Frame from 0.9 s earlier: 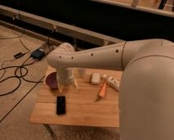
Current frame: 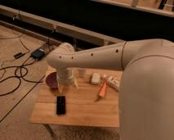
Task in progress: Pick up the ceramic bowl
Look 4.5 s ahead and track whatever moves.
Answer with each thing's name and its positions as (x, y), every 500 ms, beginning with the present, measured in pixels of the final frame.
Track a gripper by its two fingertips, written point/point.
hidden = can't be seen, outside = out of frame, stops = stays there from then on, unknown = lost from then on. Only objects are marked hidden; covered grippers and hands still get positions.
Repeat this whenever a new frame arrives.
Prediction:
purple ceramic bowl: (55, 80) (55, 80) (55, 80) (55, 80) (55, 80) (55, 80) (55, 80) (55, 80) (55, 80) (51, 82)
robot's right gripper: (61, 92)/(78, 90) (61, 92)/(78, 90) (61, 92)/(78, 90) (61, 92)/(78, 90) (63, 89)/(78, 87) (58, 86)/(73, 85) (56, 85)/(70, 84) (57, 83)/(71, 83) (61, 85)/(69, 85) (60, 82)/(61, 83)

